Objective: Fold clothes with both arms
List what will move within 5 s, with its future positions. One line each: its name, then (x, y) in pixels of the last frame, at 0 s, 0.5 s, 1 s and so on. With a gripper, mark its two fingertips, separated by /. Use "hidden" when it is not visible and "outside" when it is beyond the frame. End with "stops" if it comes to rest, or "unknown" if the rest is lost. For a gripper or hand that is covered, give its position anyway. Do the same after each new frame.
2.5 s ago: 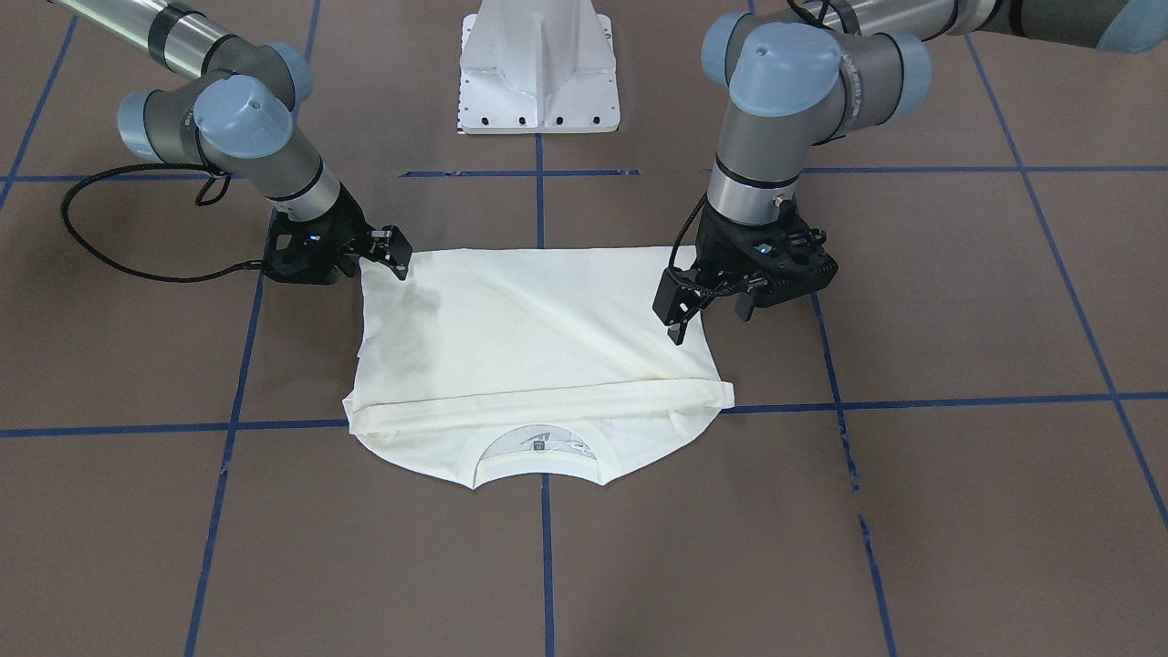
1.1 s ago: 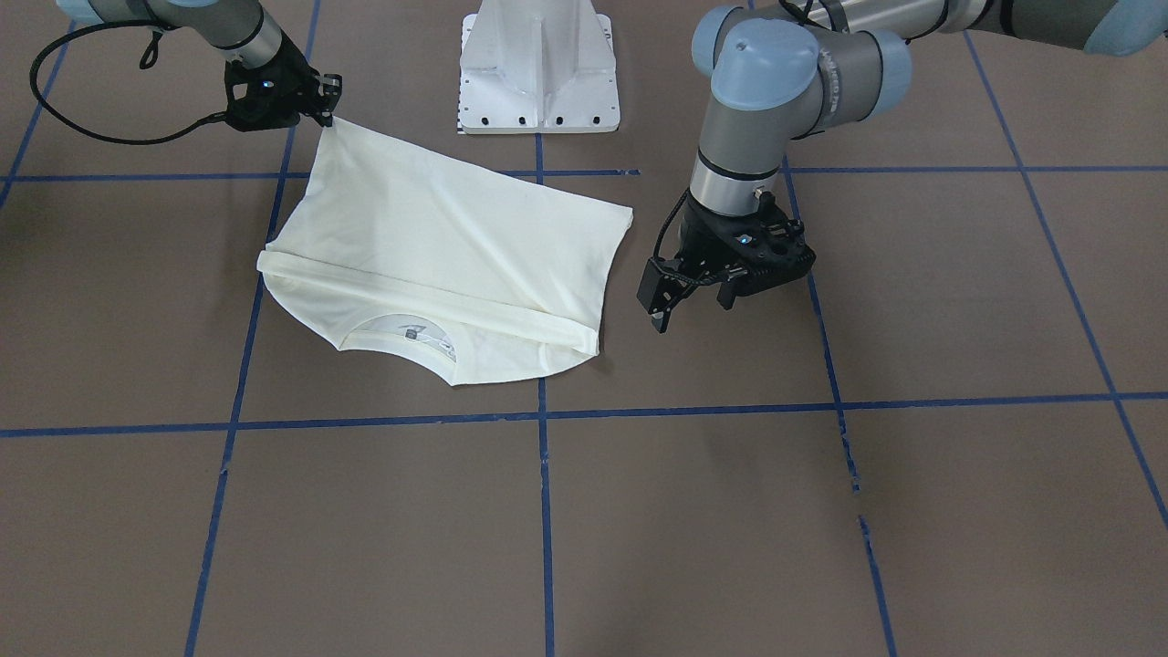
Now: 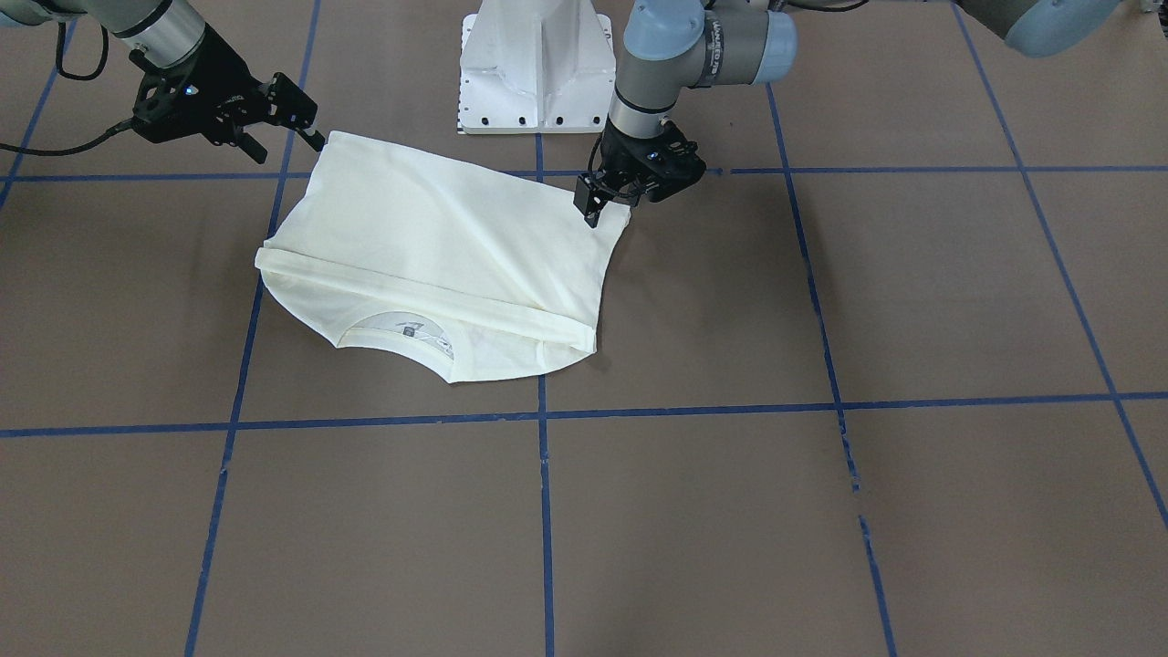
white T-shirt: (449, 261) (449, 261) (449, 261) (474, 286) (508, 320) (542, 354) stops
robot's left gripper: (632, 205)/(594, 224) (632, 210)/(604, 225) (619, 215)/(618, 216) (658, 270)/(657, 271) (696, 419)/(695, 420) (666, 490)/(664, 490) (663, 497)/(662, 498) (672, 481)/(635, 494) (735, 378)/(672, 393) (777, 277)/(712, 286) (788, 251)/(721, 260)
robot's right gripper: (321, 151)/(267, 162) (320, 154)/(266, 165) (319, 154)/(266, 165) (318, 155)/(264, 166) (319, 157)/(265, 168) (320, 163)/(267, 174) (325, 164)/(272, 175) (350, 166)/(296, 180) (380, 186)/(326, 200) (472, 193)/(410, 204) (506, 202)/(447, 213)

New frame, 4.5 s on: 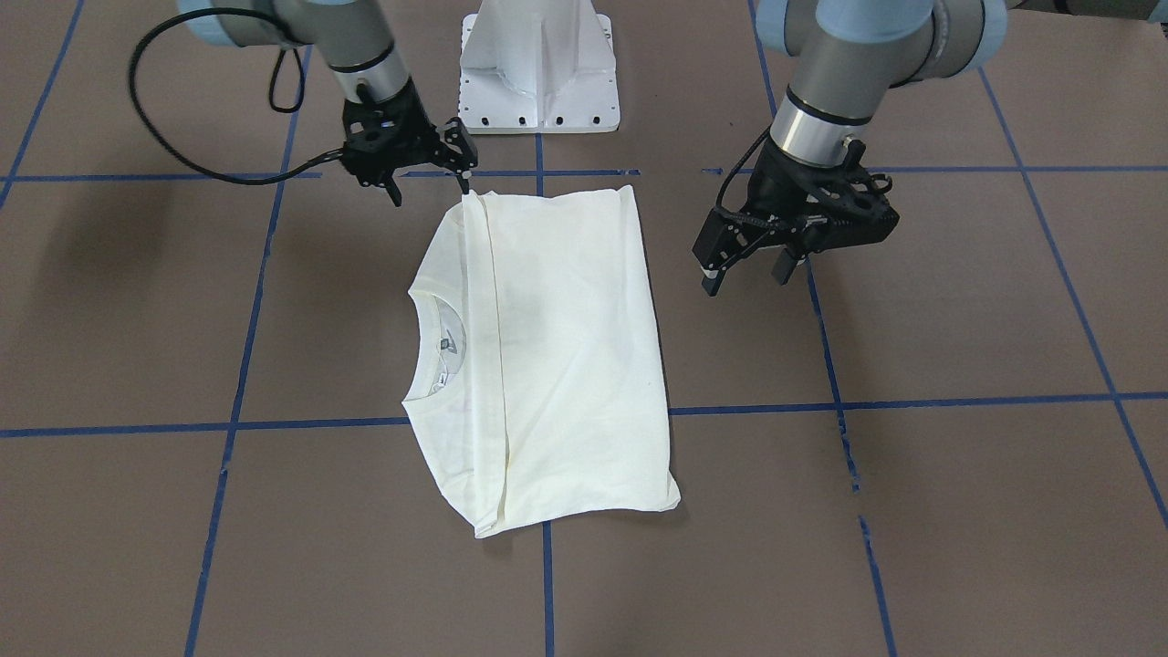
robot's left gripper: (777, 277)/(712, 286) (788, 251)/(721, 260) (785, 248)/(718, 255) (783, 247)/(716, 254) (777, 245)/(710, 252) (769, 242)/(702, 249) (762, 239)/(696, 246) (742, 231)/(678, 237) (655, 182)/(606, 195) (644, 172)/(603, 187) (647, 189)/(618, 201)
robot's right gripper: (472, 193)/(410, 204) (506, 202)/(447, 213) (500, 208)/(443, 218) (490, 208)/(434, 217) (480, 220)/(423, 228) (454, 243)/(395, 248) (447, 249)/(385, 256) (465, 246)/(401, 256) (478, 214)/(413, 228) (475, 215)/(409, 227) (471, 220)/(404, 231)

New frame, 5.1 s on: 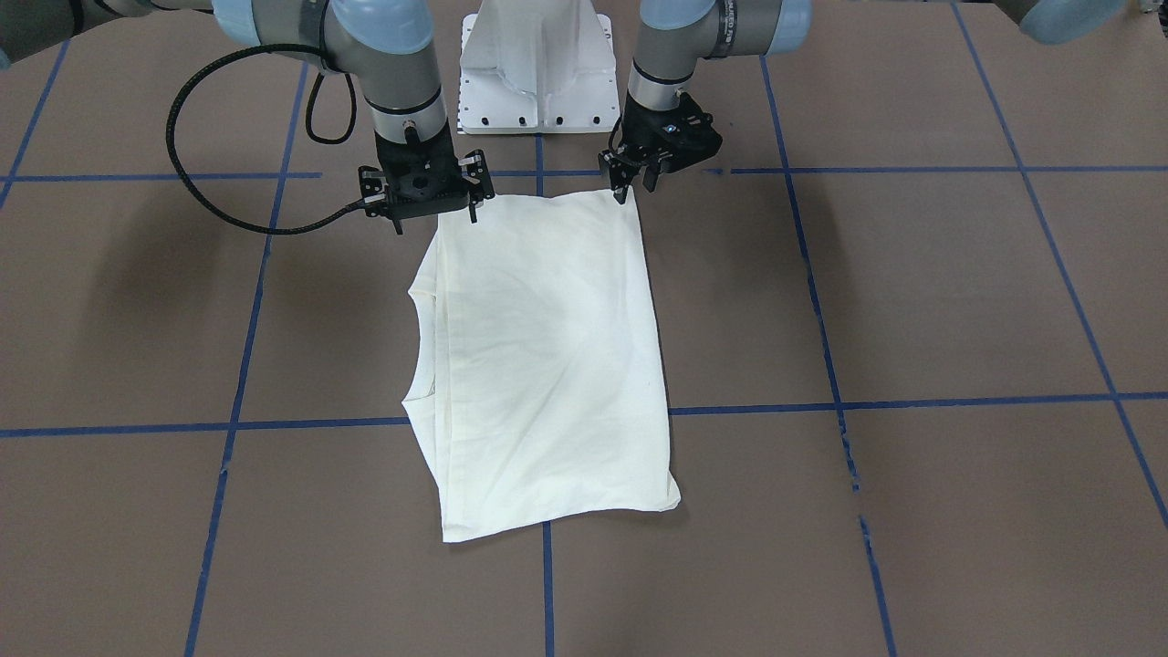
robot's left gripper: (647, 191)/(620, 202) (650, 198)/(624, 209) (642, 194)/(617, 204) (639, 192)/(619, 200) (636, 194)/(623, 200) (628, 195)/(628, 195) (627, 185)/(626, 185) stops
robot's right gripper: (470, 220)/(403, 231) (467, 222)/(400, 233) (466, 223)/(399, 233) (467, 221)/(401, 232) (467, 221)/(401, 231) (465, 222)/(398, 232) (482, 211)/(418, 215) (484, 218)/(429, 211) (478, 226)/(425, 215) stops

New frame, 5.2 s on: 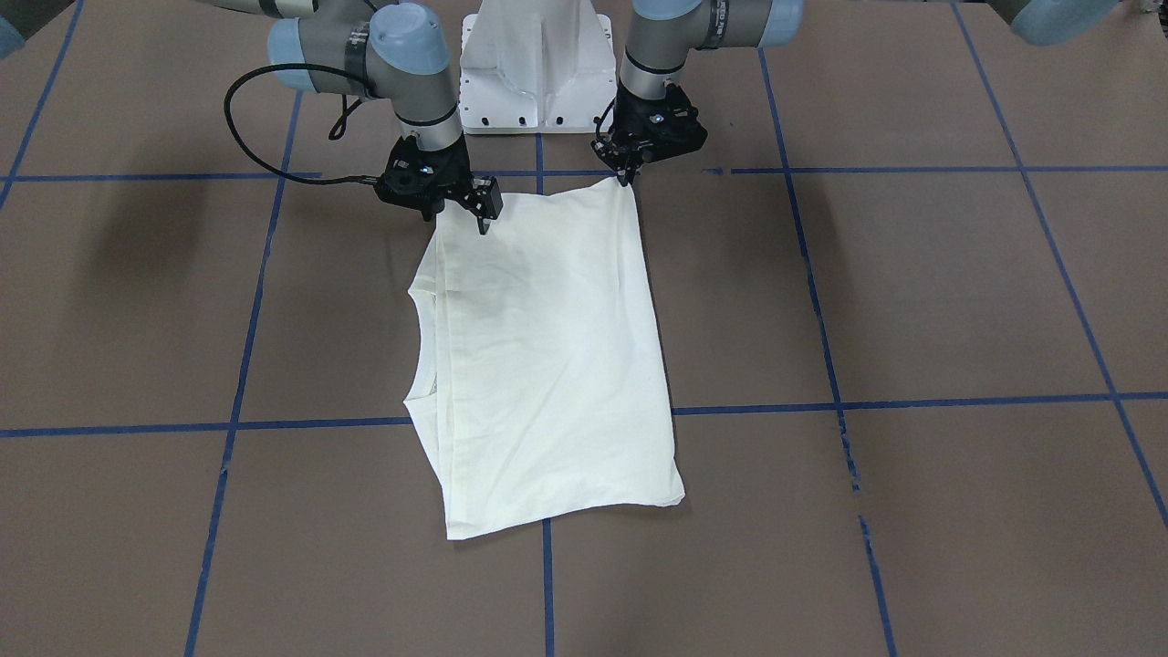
white T-shirt: (548, 356) (548, 356) (548, 356) (548, 350) (545, 303) (542, 257) (547, 272) (552, 295) (553, 321) (551, 343) (551, 343)
robot's left gripper: (625, 184)/(624, 184) (624, 184)/(623, 185) (623, 184)/(622, 184) (621, 177)/(620, 178) (612, 121)/(611, 122) (605, 76)/(604, 76) (614, 101)/(613, 101) (648, 189)/(647, 189) (662, 316)/(660, 316) (693, 388)/(669, 394) (741, 331)/(679, 336)
robot's right gripper: (482, 232)/(433, 220) (478, 231)/(440, 222) (463, 229)/(460, 228) (466, 220)/(463, 219) (447, 181)/(444, 181) (440, 137)/(437, 137) (454, 177)/(451, 177) (473, 261)/(470, 261) (485, 347)/(482, 346) (476, 400)/(445, 385) (457, 417)/(396, 389)

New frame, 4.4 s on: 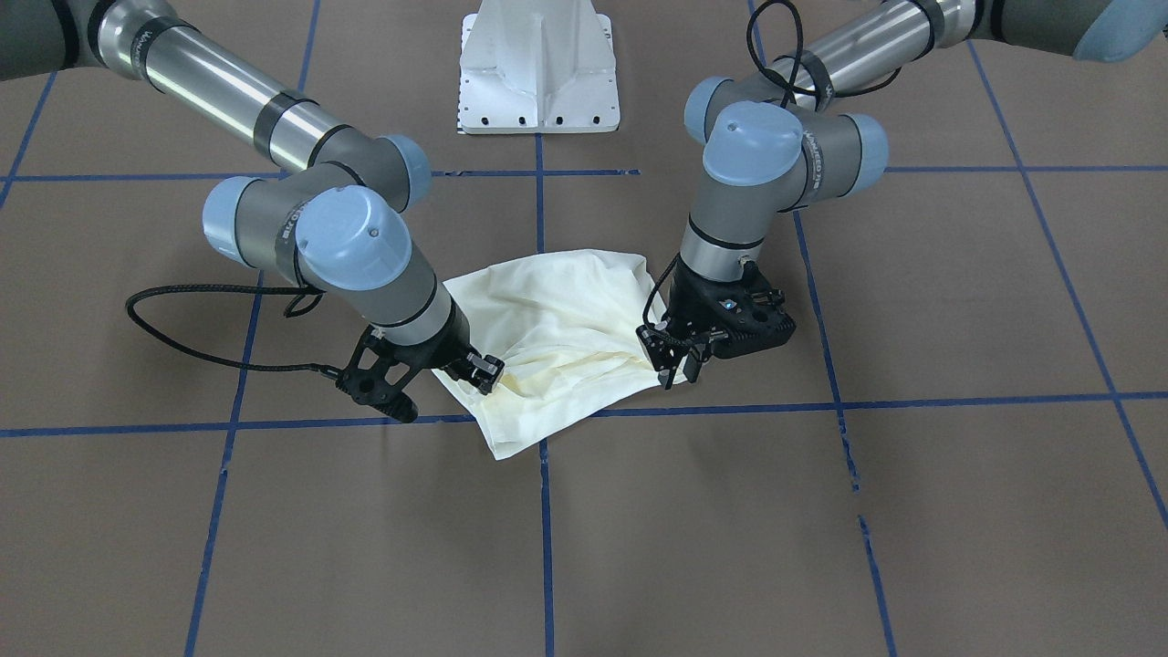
robot's left gripper: (680, 377)/(670, 380) (733, 360)/(672, 368) (699, 287)/(649, 287) (678, 313)/(640, 313) (640, 294)/(600, 292) (622, 279)/(582, 276) (598, 251)/(556, 244) (589, 217)/(548, 207) (621, 186)/(575, 171) (780, 233)/(717, 218) (1121, 319)/(1030, 299)
robot's right gripper: (486, 386)/(465, 376) (460, 417)/(403, 389) (417, 432)/(351, 410) (352, 442)/(278, 424) (333, 444)/(258, 427) (327, 445)/(253, 427) (324, 444)/(250, 426) (324, 444)/(250, 427) (328, 441)/(254, 425) (272, 434)/(192, 430) (33, 427)/outside

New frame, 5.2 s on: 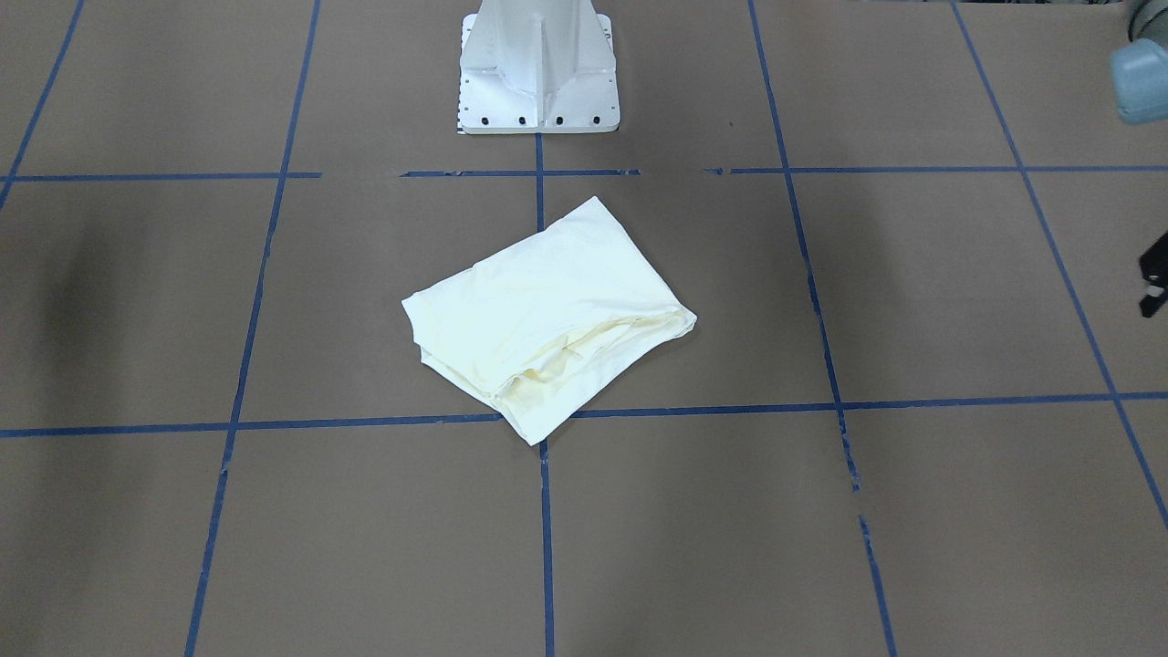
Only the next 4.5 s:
robot's left gripper: outside/(1143, 312) outside outside outside outside stops

